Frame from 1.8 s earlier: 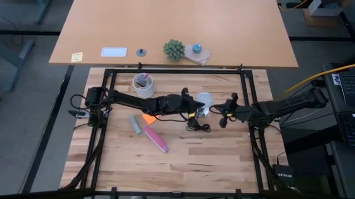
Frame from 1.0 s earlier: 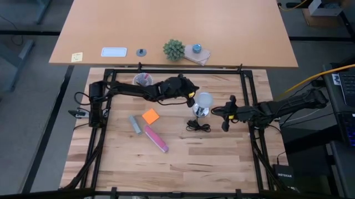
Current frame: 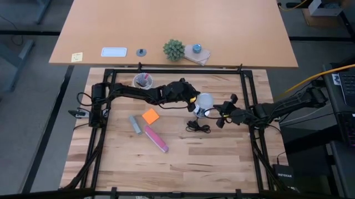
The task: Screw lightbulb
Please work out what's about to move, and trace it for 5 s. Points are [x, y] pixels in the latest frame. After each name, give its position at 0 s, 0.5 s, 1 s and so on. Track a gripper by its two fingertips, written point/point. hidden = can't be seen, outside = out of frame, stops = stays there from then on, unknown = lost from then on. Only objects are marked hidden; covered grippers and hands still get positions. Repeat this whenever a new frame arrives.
robot's left gripper: [200, 94]/[200, 94] [201, 99]/[201, 99] [201, 108]/[201, 108] [200, 107]/[200, 107] [194, 106]/[194, 106] [195, 99]/[195, 99] [197, 90]/[197, 90] [198, 94]/[198, 94] [198, 99]/[198, 99] [199, 105]/[199, 105] [200, 106]/[200, 106]

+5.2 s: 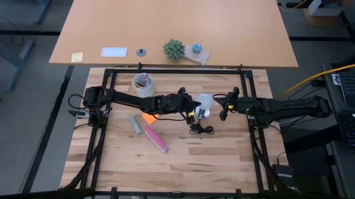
white light bulb: [205, 102] [205, 102] [204, 102] [204, 102] [205, 103] [204, 102] [202, 102] hidden hidden hidden [165, 102]
chrome lamp base with black cord: [202, 112] [202, 112] [202, 112] [202, 112] [205, 113] [208, 113] stops
robot's left gripper: [201, 104]/[201, 104] [199, 95]/[199, 95] [199, 92]/[199, 92] [198, 97]/[198, 97] [198, 102]/[198, 102] [199, 104]/[199, 104] [198, 104]/[198, 104] [198, 104]/[198, 104] [196, 105]/[196, 105] [195, 102]/[197, 106] [194, 95]/[196, 99]
robot's right gripper: [214, 99]/[215, 99] [217, 105]/[217, 105] [210, 110]/[210, 110] [208, 109]/[208, 109] [210, 107]/[210, 107] [211, 106]/[211, 106] [210, 108]/[210, 108] [211, 105]/[211, 105] [211, 105]/[211, 105] [211, 106]/[211, 106] [211, 103]/[211, 103]

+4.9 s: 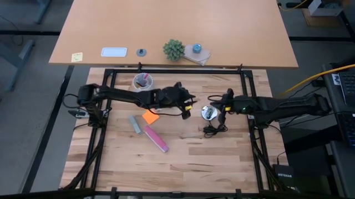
white light bulb: [166, 103] [162, 99] [160, 97] [160, 97] [161, 98] [163, 98] [164, 99] [165, 100] stops
robot's left gripper: [196, 98]/[197, 102] [176, 81]/[177, 85] [165, 73]/[166, 77] [146, 88]/[147, 92] [153, 104]/[154, 107] [149, 109]/[150, 111] [146, 113]/[147, 115] [142, 115]/[143, 118] [142, 112]/[143, 115] [138, 106]/[139, 109] [136, 104]/[137, 107]
robot's right gripper: [210, 104]/[210, 104] [224, 98]/[224, 98] [224, 99]/[224, 99] [242, 102]/[242, 102] [229, 111]/[229, 111] [221, 116]/[221, 116] stops

